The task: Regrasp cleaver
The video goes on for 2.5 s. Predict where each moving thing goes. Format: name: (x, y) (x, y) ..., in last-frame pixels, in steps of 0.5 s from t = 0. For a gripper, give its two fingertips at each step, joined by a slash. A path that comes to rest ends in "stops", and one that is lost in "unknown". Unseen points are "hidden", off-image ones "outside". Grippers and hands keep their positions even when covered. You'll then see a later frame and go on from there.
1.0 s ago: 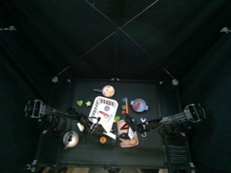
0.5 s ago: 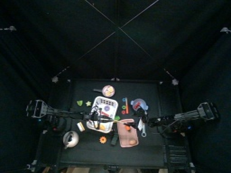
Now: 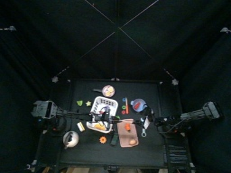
robot's right gripper: (134, 122)/(137, 115) (140, 122)/(144, 115) (139, 126)/(140, 118) (137, 128)/(137, 119) (135, 127)/(137, 119) (136, 123)/(137, 121)

